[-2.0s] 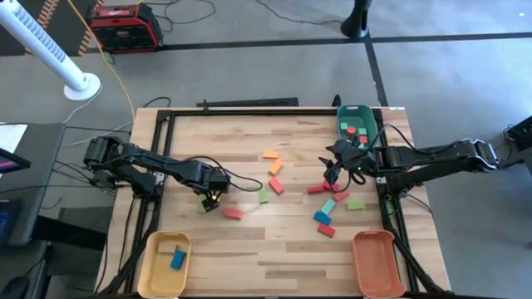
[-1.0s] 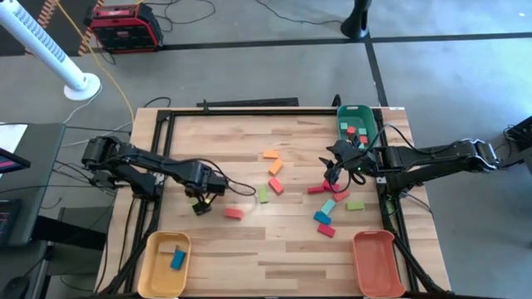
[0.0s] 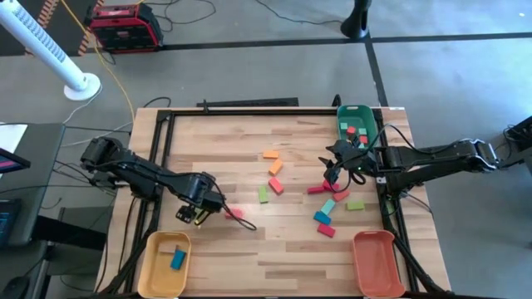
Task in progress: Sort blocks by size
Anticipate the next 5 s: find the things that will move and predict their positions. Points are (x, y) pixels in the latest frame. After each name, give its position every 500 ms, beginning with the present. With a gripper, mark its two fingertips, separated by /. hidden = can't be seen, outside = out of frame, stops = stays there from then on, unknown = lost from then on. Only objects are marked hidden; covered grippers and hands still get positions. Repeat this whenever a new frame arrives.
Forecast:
robot's left gripper: (204, 191)/(193, 209) (203, 195)/(189, 210) (208, 199)/(196, 210) (205, 198)/(200, 203) (211, 191)/(206, 196) (208, 201)/(204, 208) (197, 212)/(194, 220) (189, 224)/(187, 232) (178, 237)/(177, 245) (170, 247)/(170, 255) (168, 246)/(168, 254)

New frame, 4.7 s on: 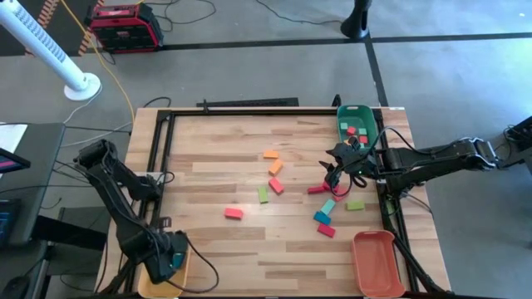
robot's left gripper: (170, 247)/(170, 255) (167, 247)/(167, 256) (170, 236)/(170, 251) (211, 200)/(209, 215) (229, 199)/(226, 213) (234, 203)/(231, 216) (232, 205)/(230, 218) (236, 209)/(233, 221) (227, 210)/(225, 216) (220, 209)/(217, 216) (192, 224)/(190, 231)

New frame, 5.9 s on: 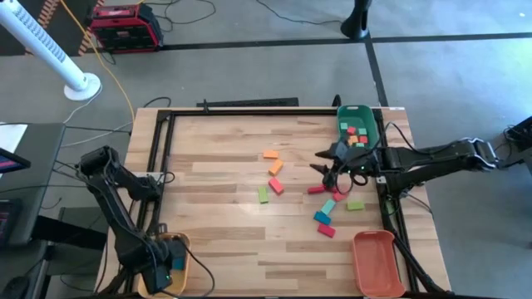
robot's left gripper: (167, 252)/(168, 260) (168, 247)/(169, 256) (168, 245)/(170, 255) (178, 235)/(179, 245) (192, 215)/(192, 226) (201, 208)/(200, 218) (212, 193)/(211, 203) (240, 167)/(238, 176) (266, 176)/(262, 184) (282, 183)/(276, 192) (281, 186)/(275, 193)
robot's right gripper: (310, 166)/(315, 154) (314, 202)/(315, 189) (329, 211)/(327, 199) (329, 209)/(325, 198) (328, 211)/(325, 199) (333, 218)/(326, 205) (330, 215)/(327, 207) (329, 227)/(327, 219) (354, 242)/(354, 233) (370, 254)/(372, 245) (375, 255)/(378, 247)

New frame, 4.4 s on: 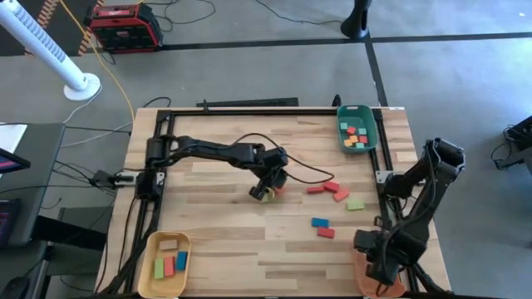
robot's left gripper: (281, 181)/(275, 189) (281, 185)/(275, 194) (280, 186)/(276, 191) (277, 184)/(273, 189) (262, 181)/(258, 187) (240, 192)/(237, 199) (225, 212)/(222, 220) (209, 226)/(207, 234) (189, 238)/(189, 247) (174, 249)/(176, 257) (165, 254)/(167, 262)
robot's right gripper: (368, 253)/(369, 244) (374, 254)/(377, 246) (376, 256)/(381, 245) (375, 252)/(379, 241) (357, 231)/(361, 220) (337, 212)/(339, 200) (317, 200)/(317, 188) (309, 196)/(309, 184) (315, 196)/(316, 185) (312, 194)/(312, 182) (309, 194)/(309, 182)

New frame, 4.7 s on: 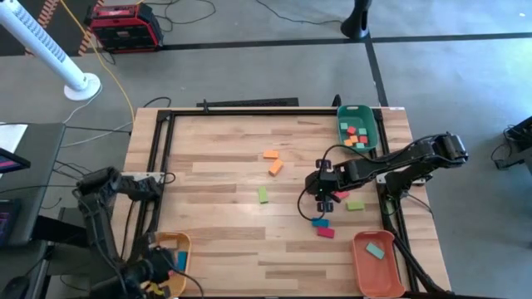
robot's left gripper: (168, 253)/(170, 261) (167, 255)/(170, 263) (170, 249)/(173, 258) (172, 242)/(177, 254) (182, 220)/(186, 234) (199, 194)/(203, 208) (220, 185)/(221, 197) (246, 185)/(243, 198) (257, 178)/(253, 191) (266, 187)/(259, 198) (268, 193)/(259, 201)
robot's right gripper: (312, 194)/(312, 182) (309, 194)/(309, 183) (310, 192)/(310, 181) (313, 195)/(313, 184) (313, 199)/(313, 194) (313, 211)/(313, 206) (329, 231)/(329, 226) (351, 255)/(352, 250) (370, 267)/(371, 262) (372, 266)/(375, 262) (373, 266)/(377, 260)

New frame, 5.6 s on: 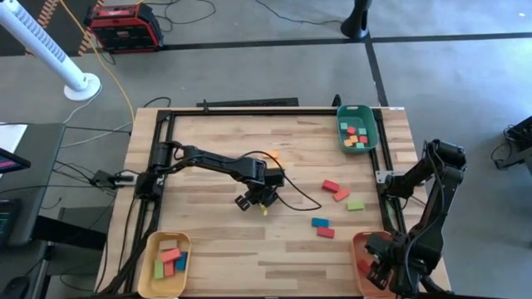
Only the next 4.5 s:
robot's left gripper: (265, 195)/(260, 199) (274, 200)/(269, 205) (275, 217)/(270, 222) (275, 209)/(267, 219) (246, 179)/(241, 193) (215, 165)/(213, 181) (208, 166)/(207, 181) stops
robot's right gripper: (373, 268)/(380, 256) (358, 256)/(363, 242) (332, 242)/(336, 229) (327, 245)/(330, 231) (301, 233)/(303, 220) (279, 222)/(281, 209) (264, 216)/(267, 204) (267, 215)/(270, 207) (268, 214)/(269, 209) (286, 216)/(287, 212)

